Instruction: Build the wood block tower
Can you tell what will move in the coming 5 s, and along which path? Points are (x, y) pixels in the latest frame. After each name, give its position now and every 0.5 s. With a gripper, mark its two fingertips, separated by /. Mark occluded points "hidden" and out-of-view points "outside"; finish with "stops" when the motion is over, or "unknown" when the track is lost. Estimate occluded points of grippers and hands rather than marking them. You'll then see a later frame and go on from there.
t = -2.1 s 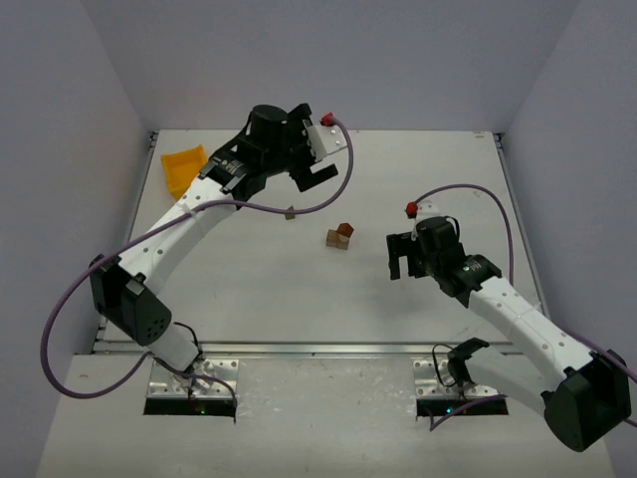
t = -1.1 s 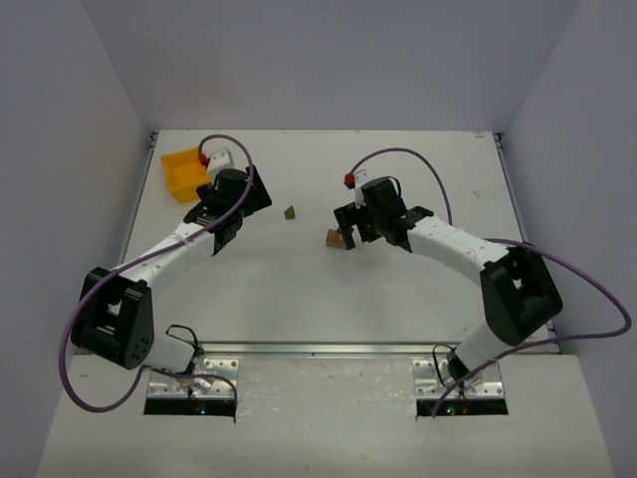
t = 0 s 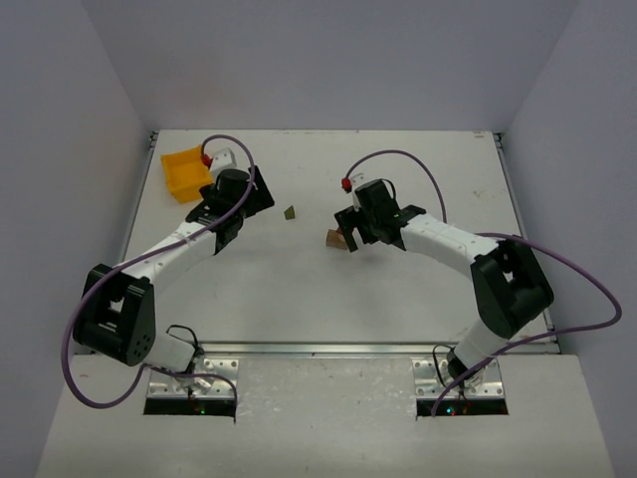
robot's left gripper: (233, 204)/(265, 193) (234, 204)/(266, 194) (236, 204)/(267, 194) (237, 204)/(268, 195) (237, 204)/(269, 195) (240, 201)/(272, 192) (265, 199)/(295, 192) (287, 208)/(309, 205) (288, 209)/(299, 208) (290, 209)/(293, 209) (291, 209)/(292, 209)
robot's right gripper: (350, 240)/(379, 227) (351, 239)/(381, 226) (352, 237)/(382, 225) (349, 240)/(379, 227) (349, 237)/(379, 224) (349, 237)/(379, 224) (360, 240)/(393, 230) (374, 250)/(407, 243) (379, 248)/(413, 242) stops

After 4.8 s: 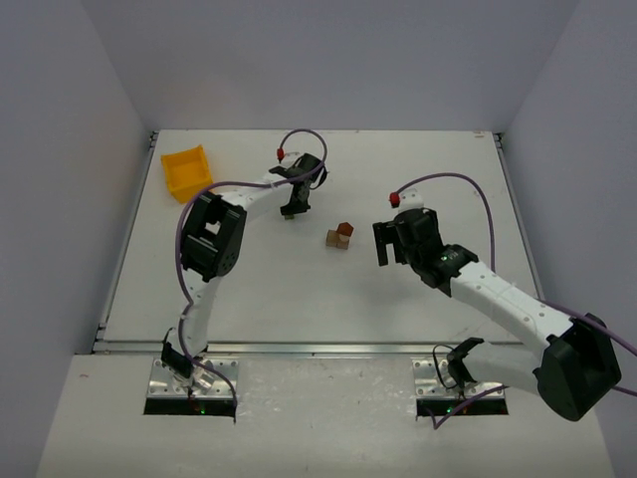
green triangular wood block: (290, 213) (289, 214) (294, 196) (320, 223) (320, 222) (319, 221) (318, 220) (312, 222) (311, 227) (326, 231) (331, 233)
robot's left gripper: (290, 212)/(293, 211) (291, 212)/(292, 212) (292, 197)/(293, 197) (315, 224)/(316, 224) (317, 223)/(317, 223) (315, 222)/(315, 222) (310, 222)/(313, 222) (271, 207)/(290, 200) (243, 208)/(266, 196) stops
robot's right gripper: (382, 247)/(417, 241) (381, 248)/(415, 242) (354, 261)/(380, 240) (330, 268)/(344, 239) (317, 243)/(327, 220) (315, 228)/(319, 217) (314, 227)/(317, 218) (308, 225)/(310, 217) (312, 233)/(313, 226) (324, 235)/(325, 228) (327, 234)/(328, 227)

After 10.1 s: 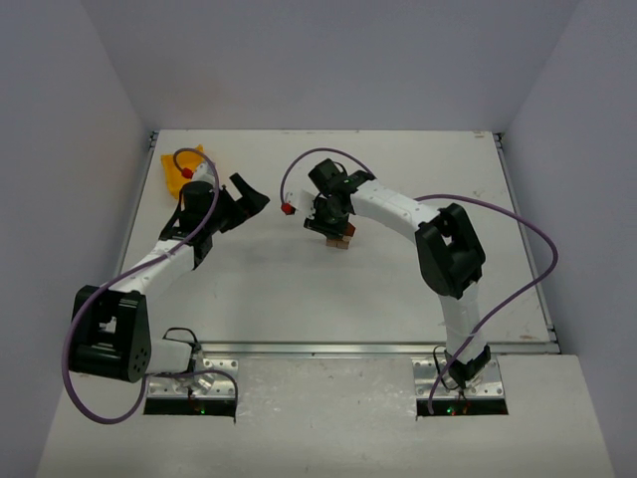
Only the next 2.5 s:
robot's left gripper: (243, 212)/(268, 199) (243, 212)/(268, 200) (244, 212)/(268, 200) (240, 206)/(265, 194) (225, 202)/(253, 191) (219, 206)/(247, 194)
robot's right gripper: (331, 237)/(333, 229) (331, 240)/(334, 228) (324, 238)/(331, 214) (312, 212)/(328, 183) (389, 203)/(426, 201) (420, 240)/(455, 249)

